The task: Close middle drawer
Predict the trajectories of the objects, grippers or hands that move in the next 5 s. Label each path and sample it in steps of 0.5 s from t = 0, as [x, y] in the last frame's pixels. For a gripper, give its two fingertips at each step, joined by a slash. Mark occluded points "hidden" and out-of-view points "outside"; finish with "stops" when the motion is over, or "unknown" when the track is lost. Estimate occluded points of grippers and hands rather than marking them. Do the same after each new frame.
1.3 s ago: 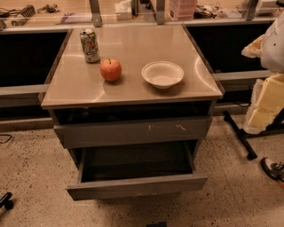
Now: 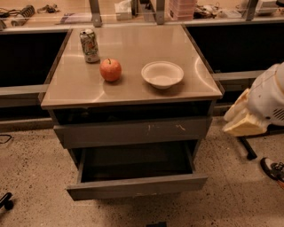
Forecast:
robot gripper: [225, 117]/[224, 129] [205, 152]/[206, 155] [195, 173]/[196, 176] [193, 177]/[194, 180] [187, 186]/[188, 189] [185, 196]/[187, 199] [185, 206]/[186, 210] [183, 209]/[185, 212] [181, 208]/[182, 211] [173, 199]/[174, 202] [167, 192]/[169, 196]

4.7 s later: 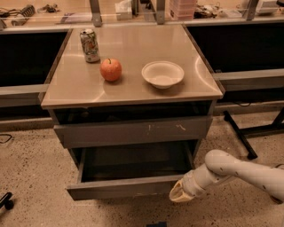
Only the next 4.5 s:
grey middle drawer: [137, 170] [137, 169] [137, 167] [137, 165] [136, 163] [136, 160] [136, 154] [135, 149] stops
robot gripper: [170, 196]/[172, 200] [167, 192]/[169, 195] [167, 192]/[169, 195] [165, 186]/[166, 189] [164, 180]/[164, 183] [162, 175]/[162, 178] [160, 167]/[160, 171] [159, 161]/[159, 164] [159, 161]/[159, 164] [162, 172]/[163, 175]

